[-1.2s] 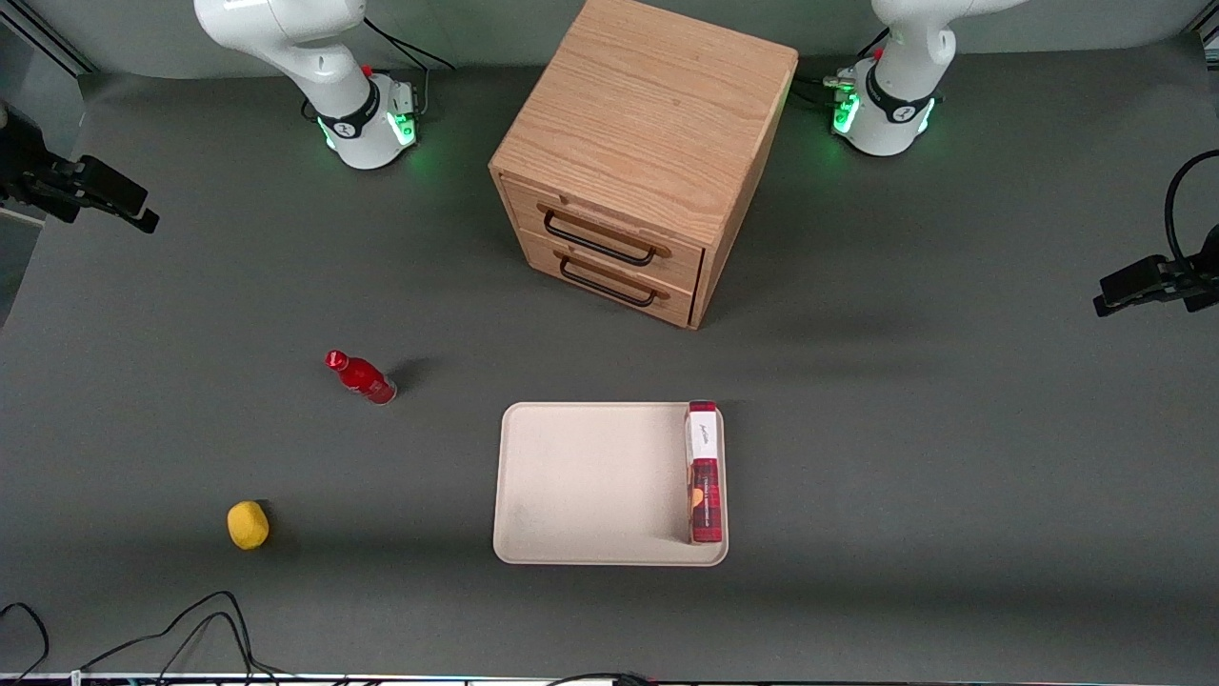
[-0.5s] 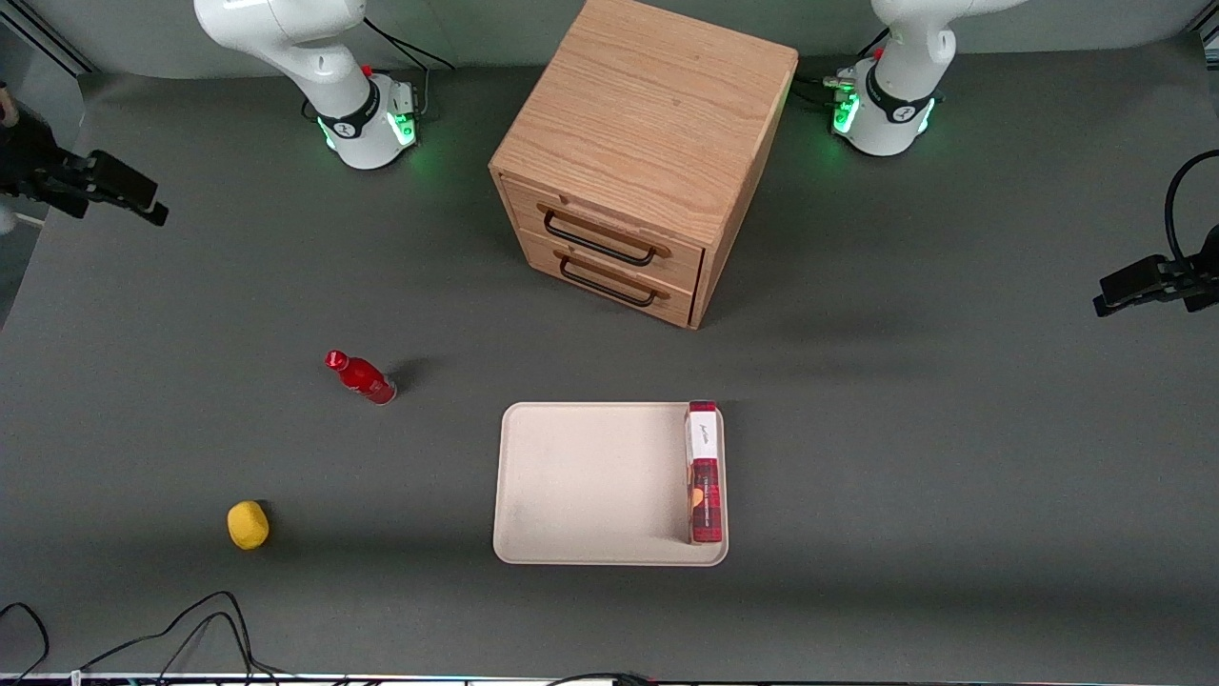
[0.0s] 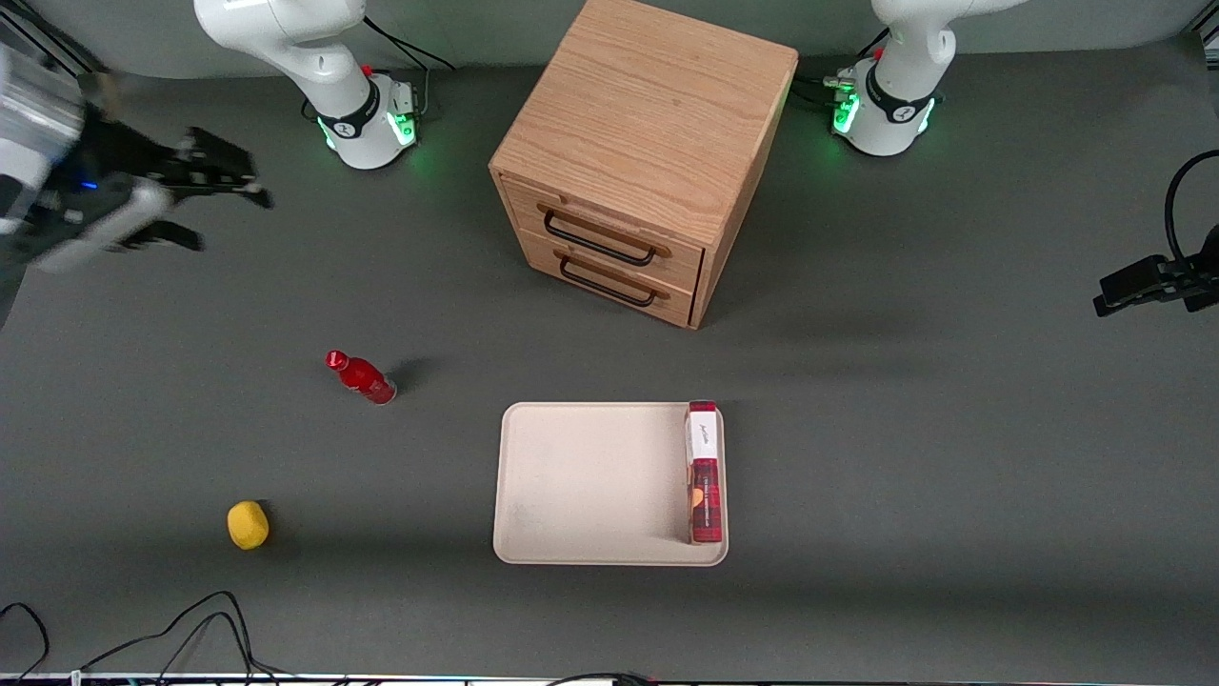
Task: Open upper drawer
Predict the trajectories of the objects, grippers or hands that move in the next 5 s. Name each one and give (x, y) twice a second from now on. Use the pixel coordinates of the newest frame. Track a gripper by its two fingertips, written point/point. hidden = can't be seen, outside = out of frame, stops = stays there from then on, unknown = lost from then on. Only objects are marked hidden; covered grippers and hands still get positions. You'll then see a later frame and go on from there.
wooden upper drawer with black handle: (630, 166) (630, 166) (630, 166) (630, 166) (630, 166) (630, 166) (625, 178) (612, 207) (599, 234) (589, 257) (580, 276)
gripper: (203, 242)/(266, 203) (423, 263)/(466, 211) (518, 276)/(553, 224) (552, 291)/(585, 242) (561, 290)/(593, 242) (568, 285)/(600, 238) (562, 301)/(595, 254) (549, 337)/(583, 291) (532, 365)/(568, 321) (512, 390)/(549, 347) (503, 412)/(541, 369)

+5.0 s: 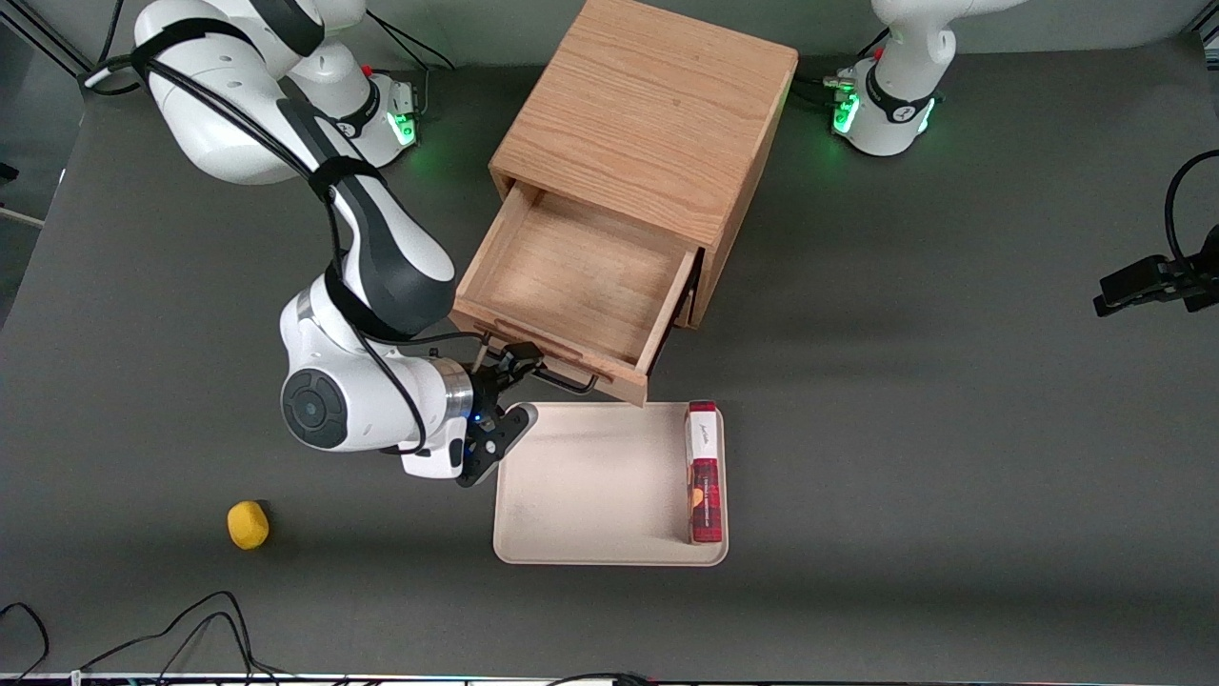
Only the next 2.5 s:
wooden upper drawer with black handle: (581, 274) (575, 287) (569, 300) stops
gripper: (504, 410)/(542, 367) (488, 433)/(528, 391) (479, 442)/(520, 401) (477, 446)/(518, 403) (424, 429)/(473, 376) (223, 303)/(296, 263)

